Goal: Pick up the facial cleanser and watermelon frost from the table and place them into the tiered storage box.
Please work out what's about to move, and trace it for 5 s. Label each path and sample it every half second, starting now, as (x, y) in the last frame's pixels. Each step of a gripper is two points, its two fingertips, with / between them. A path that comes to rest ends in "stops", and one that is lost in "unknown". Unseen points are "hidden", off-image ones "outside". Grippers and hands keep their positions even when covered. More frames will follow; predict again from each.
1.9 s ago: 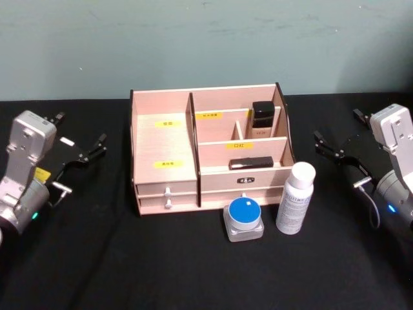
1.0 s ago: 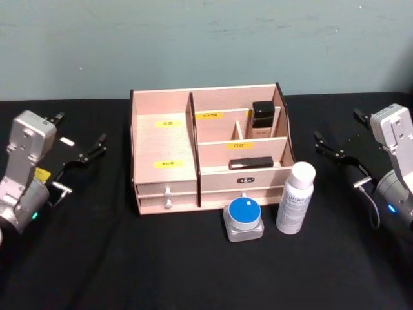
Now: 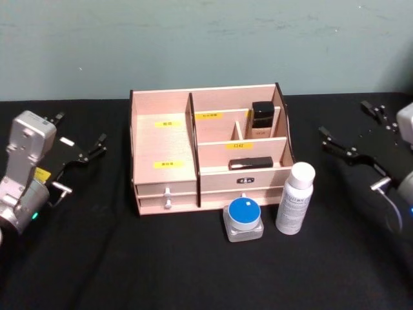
robot's right gripper: (325, 131)/(364, 106) (333, 144)/(375, 115) (321, 175)/(360, 143) (311, 203)/(346, 171) (298, 212)/(331, 181) (290, 207)/(321, 176) (287, 196)/(318, 167) (284, 198)/(315, 169) (286, 196)/(313, 171) (290, 192)/(309, 174) (289, 193)/(309, 176)

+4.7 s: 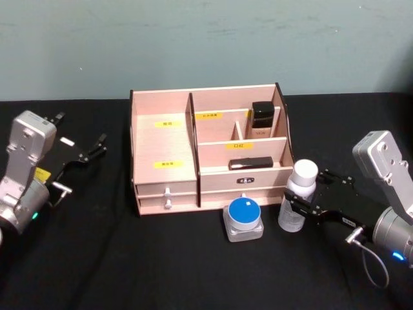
white cleanser bottle: (298, 196) (297, 197) (296, 193) (287, 176) (267, 150) (249, 123) (231, 99) (223, 98) (220, 100) (219, 106) (220, 115)
robot's right gripper: (290, 192)/(309, 174) (289, 194)/(308, 177) (288, 193)/(307, 176) (281, 173)/(300, 154) (253, 145)/(273, 124) (230, 105)/(251, 86) (218, 93)/(239, 75) (209, 92)/(230, 74) (207, 92)/(227, 75) (207, 100)/(227, 84) (209, 110)/(228, 93)

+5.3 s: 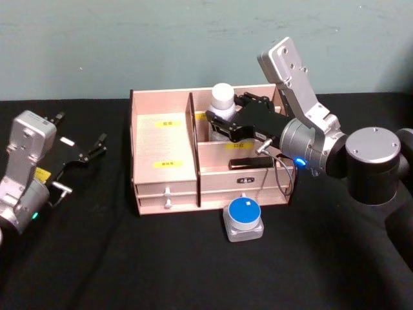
robot's right gripper: (211, 115)/(230, 99) (209, 118)/(232, 99) (209, 116)/(240, 90) (228, 125)/(261, 93) (256, 194)/(288, 158) (258, 237)/(290, 205) (239, 231)/(272, 203) (233, 228)/(266, 202) (231, 227)/(264, 202) (230, 228)/(263, 203) (228, 229)/(261, 204)

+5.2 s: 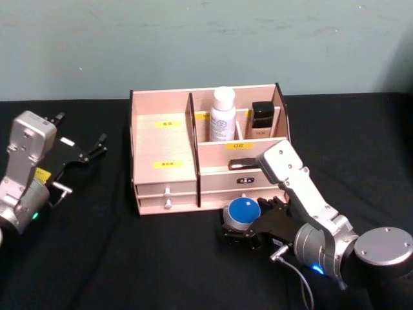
clear jar with blue lid: (243, 220) (243, 220) (239, 222) (238, 220) (230, 212) (202, 184) (176, 154) (174, 152) stops
robot's right gripper: (228, 229)/(261, 203) (228, 229)/(260, 204) (232, 225)/(255, 207) (232, 224)/(256, 206) (224, 215)/(246, 195) (193, 185)/(217, 162) (166, 157)/(191, 138) (166, 156)/(192, 137) (164, 150)/(190, 132) (163, 153)/(189, 135) (162, 155)/(190, 134)

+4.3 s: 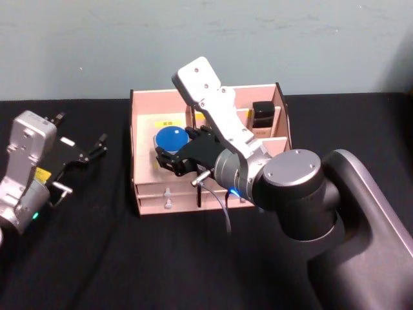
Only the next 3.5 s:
robot's right gripper: (163, 151)/(189, 133) (164, 153)/(189, 135) (159, 156)/(195, 130) (161, 136)/(199, 107) (205, 95)/(250, 64) (279, 70)/(328, 46) (317, 87)/(364, 70) (317, 109)/(360, 94)

